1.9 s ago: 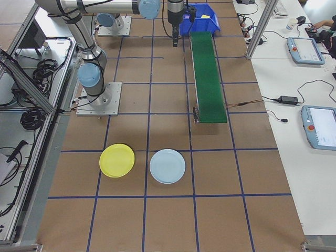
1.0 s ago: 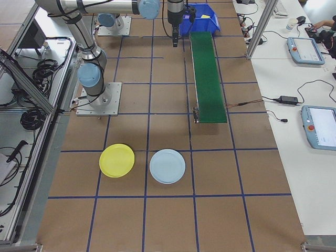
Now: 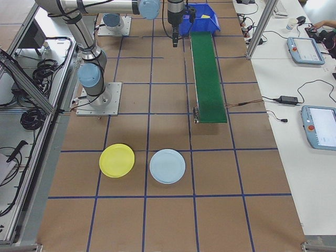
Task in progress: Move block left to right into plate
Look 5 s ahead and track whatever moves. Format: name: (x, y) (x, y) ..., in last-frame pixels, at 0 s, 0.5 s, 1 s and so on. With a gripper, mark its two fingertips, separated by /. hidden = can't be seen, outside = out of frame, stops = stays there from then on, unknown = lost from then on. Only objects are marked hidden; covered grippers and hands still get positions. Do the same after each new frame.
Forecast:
purple cube: hidden hidden hidden hidden hidden hidden hidden (203, 6) (203, 12) (203, 23) (204, 31)
robot's left gripper: outside/(196, 1) (196, 7)/(196, 13) (193, 14)/(192, 19) (192, 16)/(190, 21) (191, 19)/(190, 23) (191, 19)/(190, 22) (195, 5)/(194, 9) outside/(200, 0) (205, 10)/(205, 13) (205, 21)/(205, 24) (205, 24)/(204, 30)

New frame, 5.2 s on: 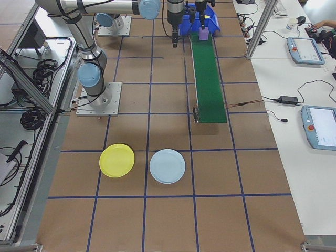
purple cube: (204, 34) (204, 37) (204, 39) (205, 42) (205, 46) (206, 49) (206, 52) (207, 55) (208, 58) (208, 62) (209, 65)
robot's left gripper: (205, 24)/(205, 30) (208, 15)/(208, 21) (212, 3)/(210, 10) (212, 1)/(210, 7) (211, 8)/(207, 15) (209, 15)/(205, 21) (209, 15)/(204, 21) (208, 16)/(204, 22) (206, 20)/(204, 23) (208, 17)/(206, 20) outside/(211, 3)

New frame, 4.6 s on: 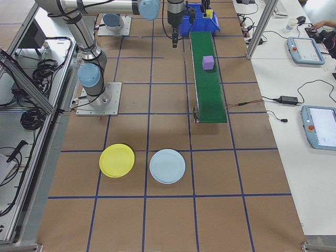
purple cube: (208, 62) (209, 66) (210, 70) (210, 73) (211, 77) (211, 81) (212, 85) (212, 89) (213, 94) (213, 98) (210, 109)
yellow cube: (208, 15) (206, 18) (205, 22) (203, 25) hidden hidden hidden (203, 41) (204, 45) (204, 48) (204, 52)
robot's left gripper: (209, 14)/(207, 17) outside/(212, 3) (210, 11)/(210, 14) (203, 25)/(202, 27) (202, 27)/(200, 33) (206, 20)/(205, 27) (195, 2)/(194, 10) outside stops
robot's right gripper: (175, 36)/(175, 47) (175, 37)/(175, 47) (175, 37)/(175, 47) (175, 37)/(175, 47) (177, 38)/(176, 49) (189, 52)/(188, 64) (208, 76)/(208, 89) (214, 87)/(215, 101) (215, 88)/(216, 103) (215, 88)/(216, 102) (215, 100)/(215, 106)

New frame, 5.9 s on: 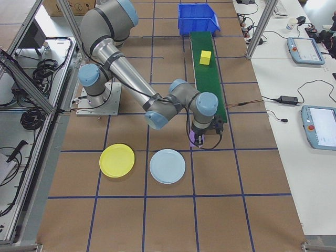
purple cube: (196, 138) (186, 145) (176, 153) (166, 159) stops
yellow cube: (205, 58) (206, 61) (206, 65) (207, 69) (208, 72) (208, 76) (209, 80) (209, 84) (210, 88) (210, 92) (210, 96)
robot's right gripper: (195, 137)/(195, 142) (175, 151)/(175, 165) (169, 151)/(168, 168) (188, 138)/(189, 155) (206, 113)/(207, 129) (213, 97)/(211, 112) (217, 87)/(214, 101) (218, 83)/(214, 96) (218, 80)/(213, 94) (215, 85)/(212, 96) (210, 96)/(209, 100)

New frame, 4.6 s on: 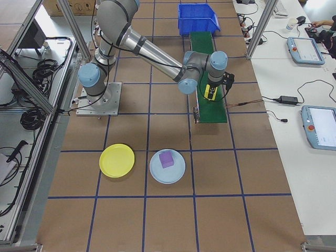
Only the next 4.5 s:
yellow cube: (211, 92) (206, 99) (180, 116) (154, 134) (142, 142) (132, 149) (123, 155) stops
robot's right gripper: (214, 87)/(212, 96) (210, 98)/(209, 101) (195, 112)/(194, 116) (154, 133)/(154, 137) (127, 147)/(125, 153) (125, 146)/(119, 162) (128, 145)/(121, 162) (146, 120)/(140, 136) (164, 80)/(161, 94) (171, 44)/(170, 56)

